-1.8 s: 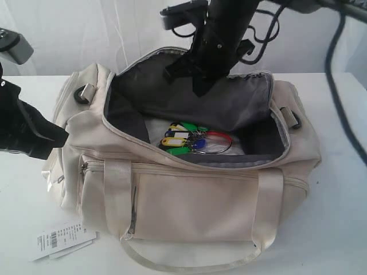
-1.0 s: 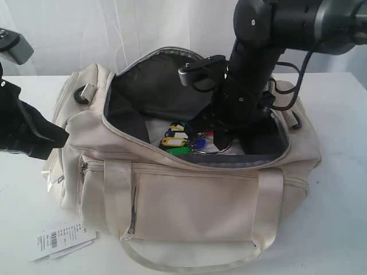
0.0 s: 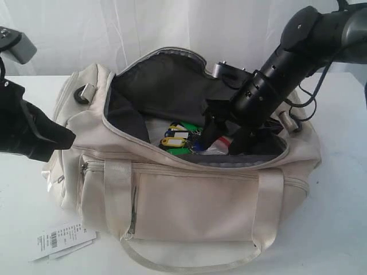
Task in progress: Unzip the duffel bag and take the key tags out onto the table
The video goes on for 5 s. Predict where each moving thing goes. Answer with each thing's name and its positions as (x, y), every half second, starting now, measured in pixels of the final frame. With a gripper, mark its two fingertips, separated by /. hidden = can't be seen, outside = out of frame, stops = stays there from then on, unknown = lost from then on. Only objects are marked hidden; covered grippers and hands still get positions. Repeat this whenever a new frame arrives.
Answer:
ring of colourful key tags: (193, 140) (185, 140) (180, 138) (175, 137) (173, 139) (175, 140) (172, 143) (171, 146) (176, 143) (187, 134) (194, 133)
beige duffel bag: (180, 155) (175, 155) (173, 154) (171, 154) stops
robot's right gripper: (197, 150)/(226, 156) (174, 149)/(200, 162) (170, 143)/(175, 146) (167, 111)/(168, 111) (169, 132)/(170, 132) (178, 120)/(184, 120) (173, 140)/(189, 132) (158, 158)/(172, 135) (179, 165)/(187, 155) (184, 124)/(192, 115) (184, 105)/(192, 95)

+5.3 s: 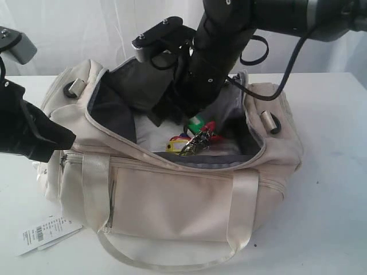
ring of colourful key tags: (195, 138) (198, 142) (200, 146) (204, 131) (207, 111) (227, 92) (313, 77) (355, 105) (332, 187) (317, 214) (316, 219)
robot's right gripper: (174, 122)/(184, 114) (178, 144)/(186, 133) (188, 161)/(195, 138) (194, 159)/(195, 157) (192, 106)/(193, 104) (226, 44)/(228, 41) (336, 14)/(339, 11) outside (336, 159)/(339, 157) (295, 190)/(297, 189) (283, 197)/(309, 187)

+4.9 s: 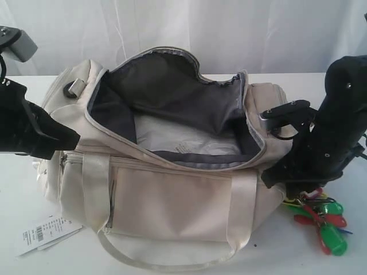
robot's left gripper: (69, 97)/(71, 98) (69, 97)/(71, 98) (66, 90)/(68, 91) (66, 90)/(68, 91) (50, 76)/(52, 77) outside outside outside outside outside outside
robot's right gripper: (285, 196)/(302, 190) (291, 183)/(312, 178) outside outside outside outside outside outside stops

